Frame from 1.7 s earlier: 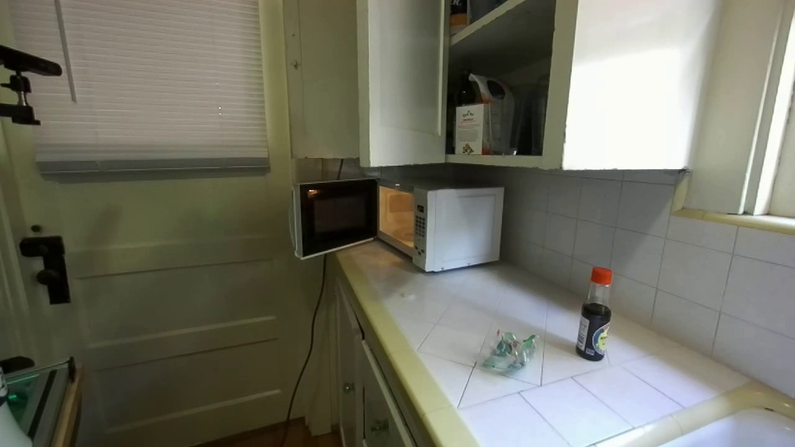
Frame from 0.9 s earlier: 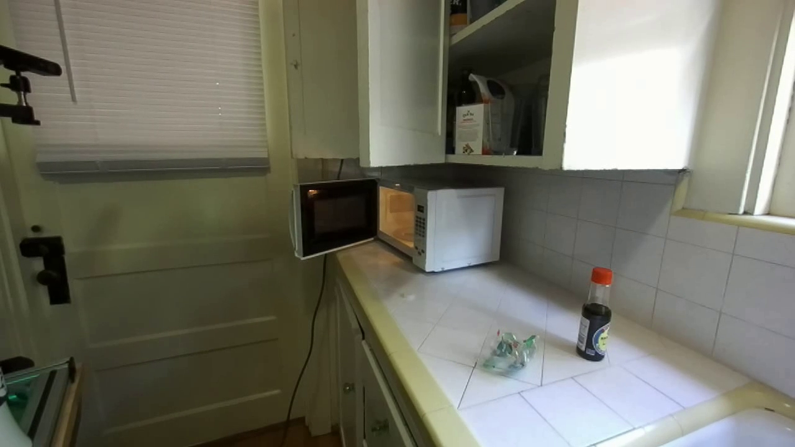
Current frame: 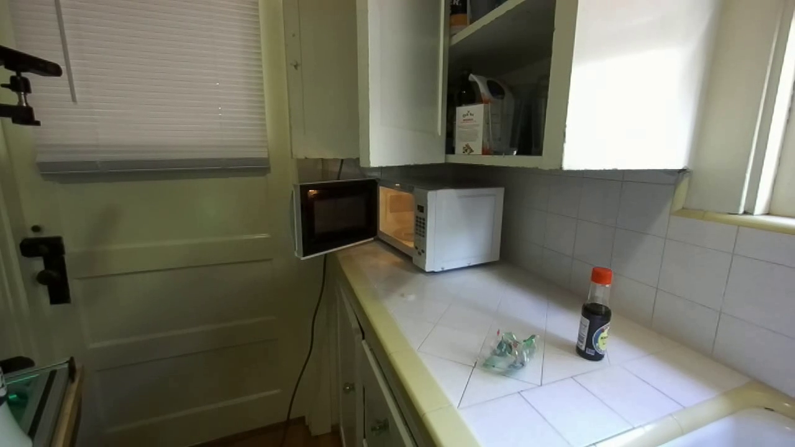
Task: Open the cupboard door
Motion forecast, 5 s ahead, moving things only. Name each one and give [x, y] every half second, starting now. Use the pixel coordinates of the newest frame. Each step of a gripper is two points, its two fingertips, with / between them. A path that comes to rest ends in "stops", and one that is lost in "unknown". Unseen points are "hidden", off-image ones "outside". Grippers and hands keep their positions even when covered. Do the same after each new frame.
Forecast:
white cupboard door: [402, 82] [402, 82] [402, 82] [391, 82] [379, 81] [369, 81] stops
gripper: outside outside outside outside outside outside outside outside outside outside outside/[382, 11]

